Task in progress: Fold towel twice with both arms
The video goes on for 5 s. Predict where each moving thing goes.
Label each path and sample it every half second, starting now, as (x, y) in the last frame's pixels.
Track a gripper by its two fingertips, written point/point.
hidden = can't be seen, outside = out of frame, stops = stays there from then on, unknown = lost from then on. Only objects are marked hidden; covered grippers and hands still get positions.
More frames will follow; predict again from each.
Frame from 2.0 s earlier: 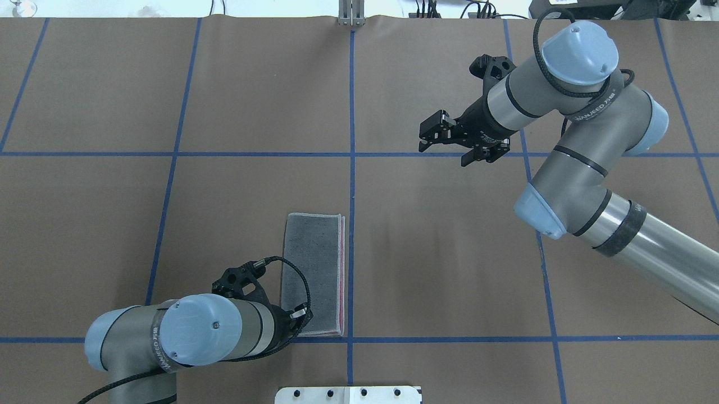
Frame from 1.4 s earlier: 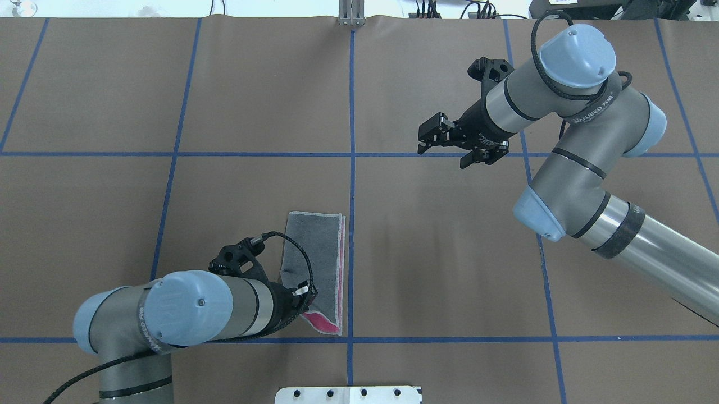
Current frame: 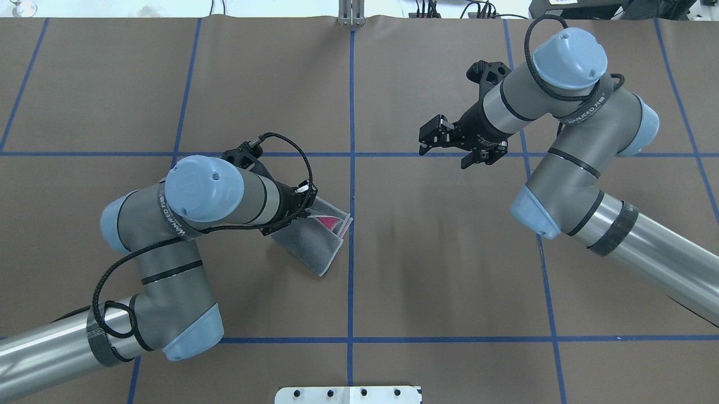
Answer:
grey and pink towel: (311, 233) (316, 223) (320, 213) (322, 209) (324, 204) stops
robot's left gripper: (306, 212)/(306, 212) (310, 202)/(311, 202) (321, 186)/(321, 186) (338, 178)/(340, 177) (320, 168)/(348, 141) (270, 136)/(302, 107) (187, 127)/(223, 103) (162, 124)/(198, 100) (156, 122)/(192, 99) stops
robot's right gripper: (421, 152)/(459, 165) (421, 153)/(460, 165) (421, 152)/(460, 164) (423, 152)/(461, 164) (420, 150)/(458, 162) (396, 138)/(435, 151) (332, 146)/(374, 157) (283, 173)/(321, 183) (303, 183)/(306, 184) (314, 177)/(314, 177) (325, 175)/(325, 175)

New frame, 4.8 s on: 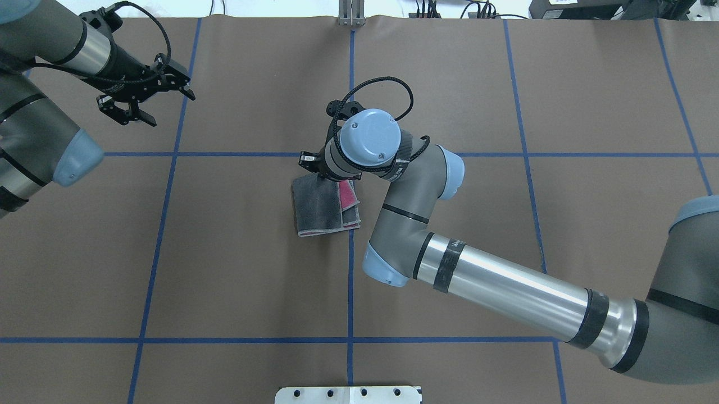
robot's left gripper: (156, 123)/(192, 99) (156, 123)/(192, 99) (156, 123)/(192, 99) (156, 120)/(192, 96) (135, 103)/(172, 80) (86, 88)/(126, 71) outside/(40, 65) outside outside outside outside
robot's right gripper: (321, 174)/(321, 174) (332, 176)/(332, 176) (336, 165)/(336, 165) (332, 131)/(352, 138) (360, 110)/(400, 124) (409, 116)/(449, 126) (511, 102)/(553, 96) (633, 102)/(672, 90) (699, 138)/outside outside outside

